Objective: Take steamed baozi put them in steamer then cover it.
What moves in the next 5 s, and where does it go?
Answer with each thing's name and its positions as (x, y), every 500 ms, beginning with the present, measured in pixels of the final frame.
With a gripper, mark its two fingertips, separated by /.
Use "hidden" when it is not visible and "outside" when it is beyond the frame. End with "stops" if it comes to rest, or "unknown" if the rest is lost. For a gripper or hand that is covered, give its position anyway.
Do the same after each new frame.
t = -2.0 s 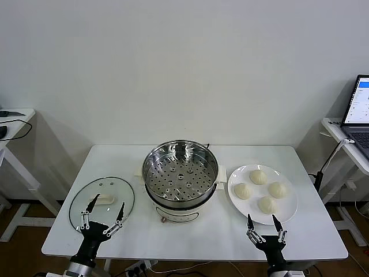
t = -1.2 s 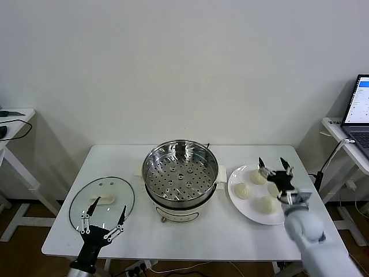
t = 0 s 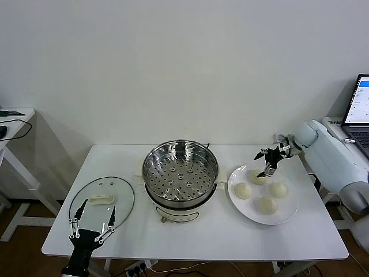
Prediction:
white baozi: (258, 177) (258, 177) (258, 177) (256, 172) (241, 149) (207, 139) (190, 150) (181, 157) stops
robot's right gripper: (259, 163)/(262, 180) (260, 166)/(264, 183) (259, 169)/(263, 185) (257, 166)/(261, 180) (229, 134)/(240, 148) (191, 138)/(209, 146) (176, 153)/(195, 156) (173, 158)/(191, 161) (172, 155)/(193, 158) (212, 138)/(229, 153) (246, 164)/(255, 182)

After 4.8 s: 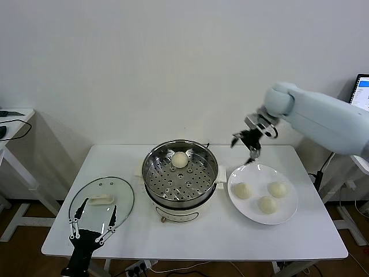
white baozi: (243, 190) (243, 190) (243, 190) (243, 190) (244, 183) (225, 162) (199, 153) (170, 167) (165, 172) (161, 177) (161, 177)
robot's left gripper: (86, 199)/(116, 206) (82, 198)/(112, 205) (78, 198)/(108, 204) (76, 198)/(106, 203) (74, 196)/(105, 201) (75, 195)/(107, 201) (75, 193)/(107, 198) (73, 192)/(105, 198) (71, 192)/(103, 197) (71, 193)/(103, 198) (76, 191)/(108, 197)
robot's right gripper: (239, 154)/(251, 171) (248, 173)/(255, 191) (243, 179)/(249, 197) (242, 184)/(247, 199) (243, 176)/(249, 190) (228, 144)/(236, 158) (187, 150)/(196, 164) (166, 163)/(174, 176) (158, 169)/(167, 184) (166, 160)/(177, 178) (235, 147)/(246, 166)

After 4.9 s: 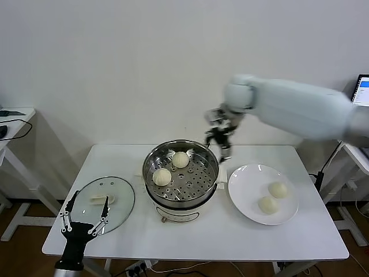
white baozi: (268, 205) (268, 205) (268, 205) (268, 205) (264, 196) (241, 165) (212, 166) (191, 179) (186, 188) stops
robot's right gripper: (220, 146)/(231, 164) (266, 170)/(277, 189) (269, 188)/(279, 207) (266, 195)/(276, 214) (265, 193)/(273, 208) (232, 154)/(245, 168) (192, 159)/(211, 165) (182, 181)/(202, 180) (178, 192)/(198, 188) (176, 190)/(199, 186) (202, 149)/(223, 160)

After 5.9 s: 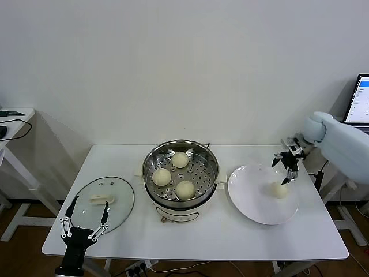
white baozi: (278, 190) (278, 190) (275, 180) (271, 170) (246, 155) (212, 155) (201, 164) (201, 168) stops
robot's left gripper: (76, 197)/(107, 202) (76, 198)/(107, 204) (75, 198)/(106, 203) (75, 197)/(106, 202) (78, 195)/(109, 201) (77, 193)/(108, 199) (75, 193)/(107, 198) (73, 193)/(105, 199) (70, 193)/(102, 198) (73, 193)/(105, 199) (79, 187)/(107, 196)
robot's right gripper: (276, 167)/(285, 185) (278, 178)/(286, 196) (277, 182)/(283, 198) (275, 173)/(281, 187) (242, 141)/(251, 155) (205, 149)/(214, 163) (198, 159)/(208, 172) (199, 162)/(209, 175) (197, 162)/(209, 178) (197, 149)/(208, 168) (211, 102)/(202, 124)

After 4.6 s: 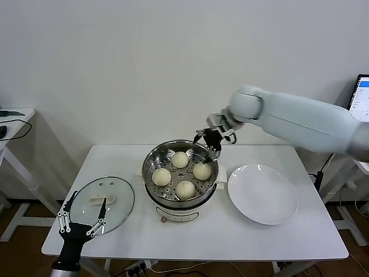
glass lid with white handle: (102, 205) (102, 205) (102, 205) (102, 205) (102, 205) (102, 205) (101, 204) (95, 199) (96, 176) (131, 163) (166, 164)
robot's left gripper: (74, 192)/(105, 199) (79, 186)/(106, 195) (83, 187)/(99, 199) (91, 192)/(99, 204) (94, 189)/(100, 201) (96, 184)/(101, 196) (100, 182)/(103, 190) (99, 185)/(99, 187) (85, 159)/(86, 161) (122, 138)/(124, 140) (165, 142)/(166, 145)
robot's right gripper: (196, 143)/(205, 163) (224, 98)/(211, 118) (270, 126)/(248, 135) (270, 160)/(248, 163) (270, 175)/(248, 176) (271, 179)/(248, 181) (272, 181)/(249, 182) (272, 182)/(248, 183) (273, 180)/(250, 181) (280, 181)/(256, 181) (282, 184)/(258, 183)

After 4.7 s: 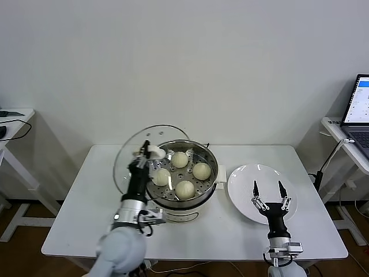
glass lid with white handle: (153, 162) (175, 165) (182, 167) (182, 168) stops
robot's left gripper: (143, 139)/(145, 141) (173, 143)/(174, 145) (183, 143)/(183, 145) (184, 144)/(184, 146) (185, 146)/(185, 148) (183, 147)/(183, 149) (183, 148)/(183, 150) (183, 148)/(183, 151) (182, 143)/(182, 155) (177, 144)/(180, 161) (155, 145)/(164, 162)
robot's right gripper: (281, 182)/(257, 182) (280, 185)/(257, 184) (278, 186)/(255, 185) (278, 186)/(255, 185) (278, 186)/(255, 186) (277, 187)/(254, 186) (278, 187)/(254, 186) (278, 186)/(255, 186) (275, 188)/(251, 187) stops

